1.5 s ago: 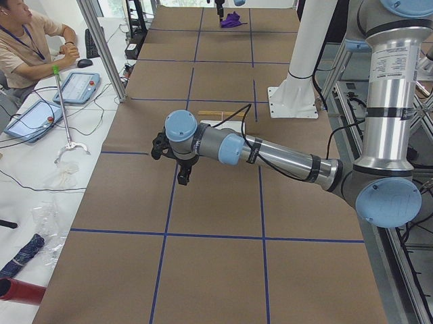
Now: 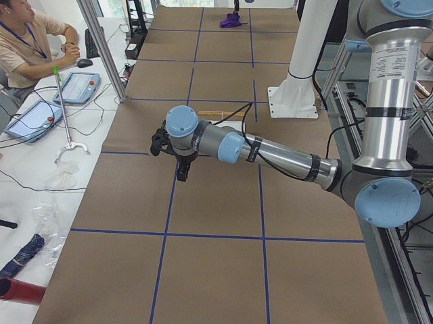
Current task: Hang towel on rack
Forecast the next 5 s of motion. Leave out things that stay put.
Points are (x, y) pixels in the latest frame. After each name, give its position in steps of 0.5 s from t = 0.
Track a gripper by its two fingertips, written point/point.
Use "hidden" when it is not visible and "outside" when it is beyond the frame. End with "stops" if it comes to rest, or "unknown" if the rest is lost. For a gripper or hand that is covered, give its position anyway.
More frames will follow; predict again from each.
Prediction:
purple towel: (231, 21) (231, 21) (231, 20) (229, 19) (223, 17) (210, 31) (207, 54) (212, 65) (217, 75) (221, 81) (222, 82)
robot's left gripper: (185, 176)/(191, 155) (185, 176)/(191, 155) (185, 177)/(191, 155) (185, 180)/(191, 158) (179, 187)/(186, 165) (174, 176)/(183, 156) (183, 136)/(186, 117) (200, 102)/(195, 86) (206, 86)/(199, 72) (213, 77)/(205, 64) (219, 73)/(213, 63)
robot's right gripper: (240, 16)/(239, 12) (241, 17)/(240, 13) (240, 16)/(240, 16) (234, 11)/(234, 10) (226, 2)/(226, 1) (211, 9)/(211, 9) (206, 29)/(206, 29) (217, 46)/(217, 46) (222, 55)/(222, 55) (223, 59)/(223, 59) (224, 60)/(224, 60)

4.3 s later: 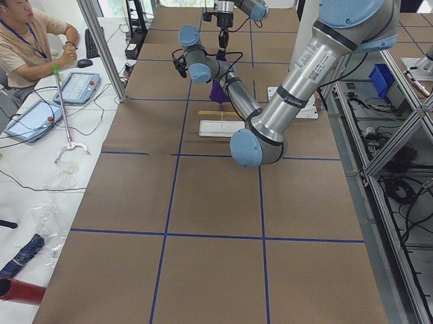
purple towel: (220, 81) (222, 82) (223, 82) (224, 82) (224, 82) (224, 82) (224, 89) (223, 97) (218, 106) (216, 111) hidden
robot's left gripper: (209, 81)/(201, 67) (217, 75)/(210, 62) (218, 70)/(216, 66) (220, 69)/(217, 65) (220, 67)/(219, 65) (220, 67)/(220, 67) (221, 72)/(220, 72) (219, 87)/(219, 87) (213, 109)/(213, 109) (209, 120)/(209, 120) (210, 128)/(209, 122)
robot's right gripper: (223, 58)/(223, 58) (224, 60)/(224, 60) (224, 60)/(224, 60) (224, 60)/(224, 60) (224, 60)/(224, 60) (223, 60)/(224, 59) (226, 49)/(227, 49) (227, 42)/(229, 42) (224, 41)/(227, 40) stops

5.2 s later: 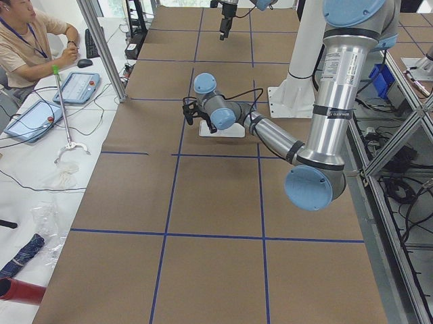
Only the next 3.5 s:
robot's left gripper: (213, 134)/(209, 123) (209, 150)/(207, 134) (190, 183)/(197, 166) (174, 213)/(185, 194) (181, 232)/(191, 209) (190, 231)/(196, 207) (194, 233)/(199, 209) (190, 230)/(197, 206)
robot's right gripper: (222, 41)/(226, 38) (221, 37)/(224, 32) (222, 24)/(222, 17) (222, 9)/(221, 4) (227, 2)/outside (229, 5)/outside (228, 9)/(227, 4) (226, 11)/(224, 6)

